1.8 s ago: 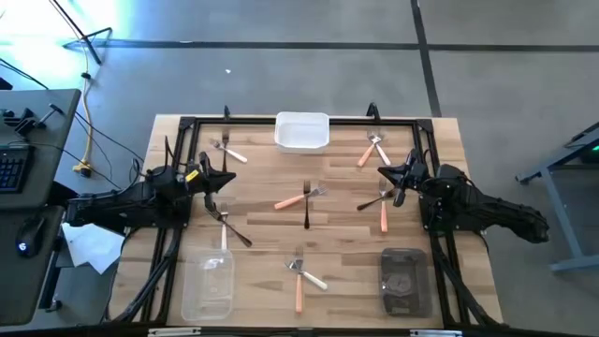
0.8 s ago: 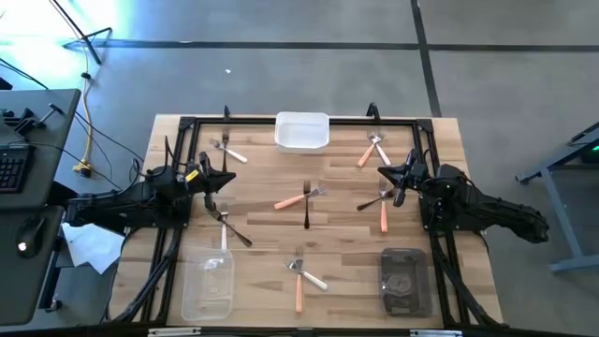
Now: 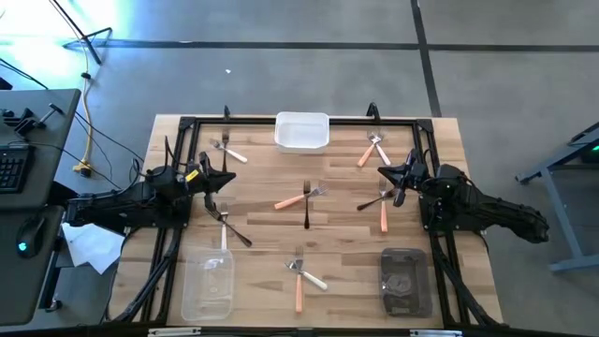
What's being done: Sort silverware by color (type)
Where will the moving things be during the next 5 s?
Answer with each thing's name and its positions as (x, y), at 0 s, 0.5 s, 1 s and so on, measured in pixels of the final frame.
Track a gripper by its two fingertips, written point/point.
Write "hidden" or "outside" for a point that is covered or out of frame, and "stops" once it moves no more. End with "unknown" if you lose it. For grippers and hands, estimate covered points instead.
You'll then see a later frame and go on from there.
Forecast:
robot's right gripper: (378, 169)/(378, 169) (379, 167)/(379, 167) (384, 155)/(384, 155) (381, 152)/(381, 152) (373, 138)/(373, 138) (368, 137)/(372, 135) (365, 149)/(373, 150) (366, 151)/(374, 154) (369, 152)/(374, 153) (372, 152)/(374, 153) (373, 147)/(375, 148)

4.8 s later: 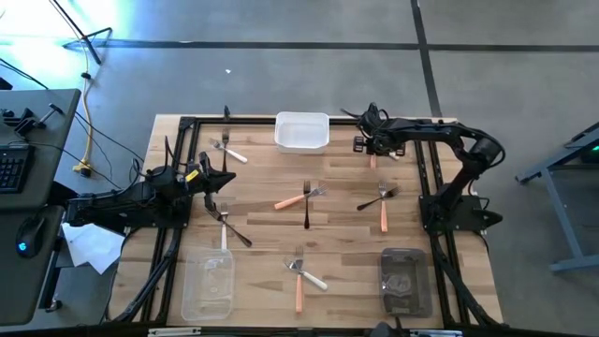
pink-handled fork: (373, 149) hidden (358, 134) (314, 123) (305, 126) (300, 130) stops
robot's right gripper: (372, 151)/(374, 151) (375, 139)/(377, 139) (353, 135)/(356, 134) (311, 123)/(313, 121) (306, 129)/(307, 127) (304, 130)/(305, 128) (304, 132)/(306, 129) (308, 130)/(311, 124) (316, 131)/(316, 131) (346, 130)/(346, 130) (354, 128)/(354, 128)

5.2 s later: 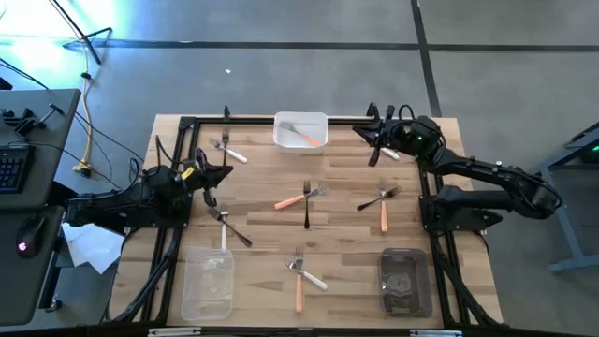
robot's left gripper: (233, 167)/(233, 167) (227, 156)/(227, 156) (233, 151)/(233, 151) (233, 150)/(233, 150) (226, 143)/(226, 143) (243, 149)/(244, 150) (258, 180)/(259, 185) (242, 210)/(240, 218) (236, 225)/(233, 232) (231, 221)/(229, 227) (235, 220)/(235, 221)

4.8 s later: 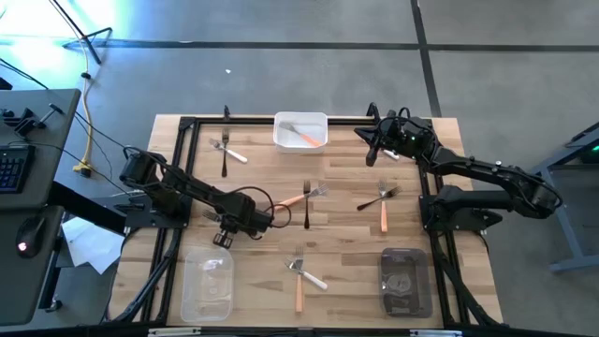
black fork: (228, 225) hidden hidden (205, 267) (204, 284) (209, 289) stops
robot's left gripper: (231, 223)/(230, 224) (244, 220)/(244, 220) (230, 241)/(230, 241) (201, 273)/(201, 273) (207, 287)/(207, 287) (213, 290)/(213, 290) (214, 290)/(214, 290) (217, 287)/(213, 289) (217, 270)/(211, 275) (232, 245)/(232, 245) (286, 212)/(286, 212)
robot's right gripper: (355, 129)/(355, 129) (355, 129)/(355, 129) (355, 129)/(355, 129) (355, 131)/(355, 131) (353, 137)/(353, 137) (351, 139)/(351, 139) (351, 139)/(351, 139) (351, 139)/(351, 139) (351, 139)/(351, 139) (350, 142)/(350, 142) (363, 146)/(363, 146)

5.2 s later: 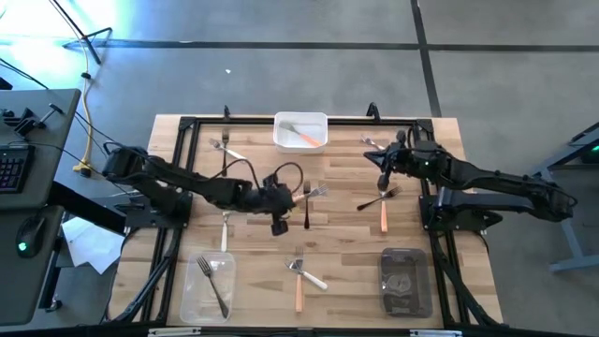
white-handled fork: (307, 275) (307, 275) (307, 275) (306, 274) (304, 273) (305, 272) (306, 271) (306, 271) (309, 266) (327, 269) (373, 277)
robot's left gripper: (296, 206)/(296, 206) (294, 204)/(294, 204) (288, 197)/(288, 197) (288, 197)/(288, 197) (288, 199)/(288, 199) (288, 197)/(288, 197) (288, 198)/(288, 198) (287, 205)/(287, 205) stops
robot's right gripper: (364, 154)/(364, 154) (352, 187)/(352, 187) (329, 229)/(329, 229) (307, 268)/(308, 261) (304, 275)/(307, 265) (305, 275)/(308, 266) (308, 274)/(310, 266) (309, 273)/(311, 264) (314, 263)/(314, 262) (325, 265)/(326, 263) (378, 280)/(380, 278)

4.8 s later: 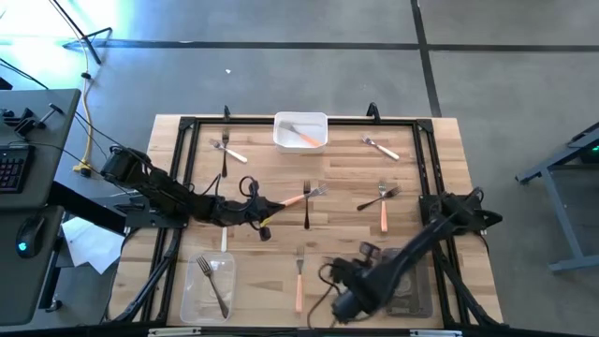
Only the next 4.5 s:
white-handled fork: (348, 275) (410, 281) (408, 275) (405, 275) stops
robot's left gripper: (286, 206)/(286, 206) (286, 207)/(286, 207) (285, 205)/(285, 205) (285, 205)/(285, 205) (294, 200)/(294, 200) (295, 195)/(295, 196) (293, 190)/(295, 197) (297, 189)/(299, 199) (295, 194)/(297, 204) (291, 199)/(292, 207)
robot's right gripper: (354, 272)/(355, 270) (408, 278)/(410, 277) (405, 277)/(406, 276) (403, 278)/(409, 275) (411, 257)/(412, 256) (375, 210)/(375, 209) (350, 190)/(350, 190) (346, 173)/(346, 173) (346, 160)/(346, 160) (347, 158)/(347, 158)

